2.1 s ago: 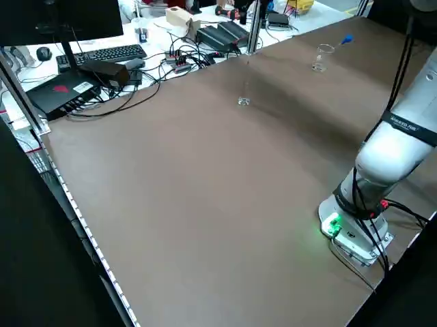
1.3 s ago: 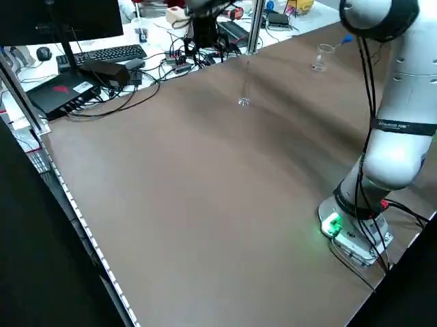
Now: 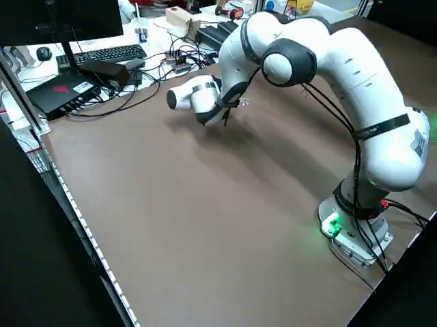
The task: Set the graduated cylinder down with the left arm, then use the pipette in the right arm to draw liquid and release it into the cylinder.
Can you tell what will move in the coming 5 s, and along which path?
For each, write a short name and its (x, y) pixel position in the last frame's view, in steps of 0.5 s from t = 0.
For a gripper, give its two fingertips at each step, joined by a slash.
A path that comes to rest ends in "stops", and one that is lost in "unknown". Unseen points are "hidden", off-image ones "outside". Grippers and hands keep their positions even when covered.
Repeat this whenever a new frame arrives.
left gripper: (225, 74)/(242, 80) (233, 74)/(250, 81) (238, 75)/(252, 81) (240, 77)/(251, 81) (243, 78)/(249, 81) (253, 73)/(259, 76) (264, 67)/(270, 70) (277, 62)/(284, 64) (299, 57)/(305, 59) (303, 58)/(309, 60) (305, 59)/(311, 62)

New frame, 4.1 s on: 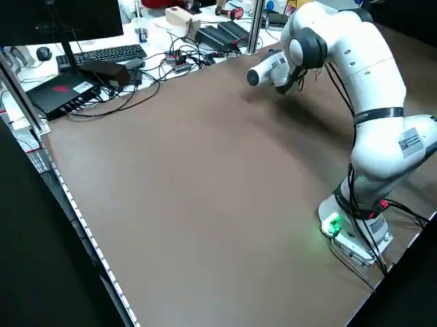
left gripper: (302, 56)/(308, 59) (304, 58)/(310, 61) (305, 60)/(311, 62) (306, 61)/(312, 64) (304, 62)/(310, 64) (302, 62)/(308, 65) (298, 61)/(310, 66) (293, 60)/(311, 67) (285, 59)/(303, 66) (271, 35)/(290, 41) (261, 30)/(281, 33)

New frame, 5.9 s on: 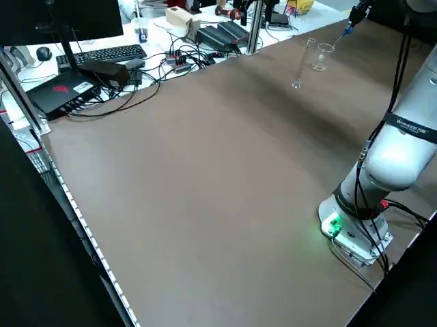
glass pipette with blue bulb: (336, 44) (338, 40) (339, 34) (341, 30) (342, 27) (343, 24) (344, 21) (343, 20) (343, 19) (343, 18) (342, 15)
right gripper: (346, 29)/(351, 31) (348, 24)/(353, 26) (350, 17)/(354, 19) (351, 12)/(356, 14) (352, 8)/(357, 10) (353, 5)/(358, 7) (354, 2)/(359, 4) (354, 0)/(358, 2) (354, 0)/(358, 1) outside outside

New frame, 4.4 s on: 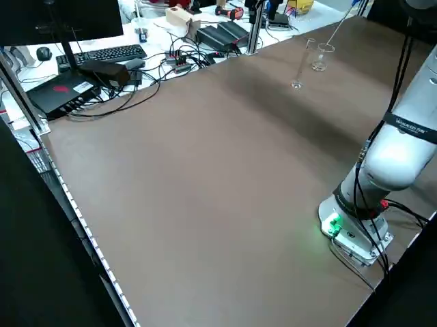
glass pipette with blue bulb: (343, 18) (342, 15) (340, 12) (338, 9) (335, 5) (334, 8) (333, 12) (332, 15) stops

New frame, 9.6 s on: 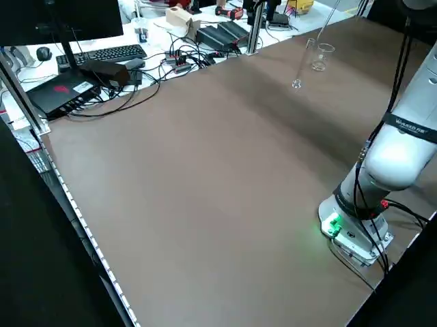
glass pipette with blue bulb: (332, 14) (333, 12) (335, 10) (336, 8) (335, 13) (335, 18) (334, 24) (333, 32) (332, 38) stops
right gripper: outside outside outside outside outside outside (342, 3)/(347, 4) (340, 13)/(345, 14) (337, 21)/(343, 22) (336, 21)/(345, 22) (334, 21)/(347, 22)

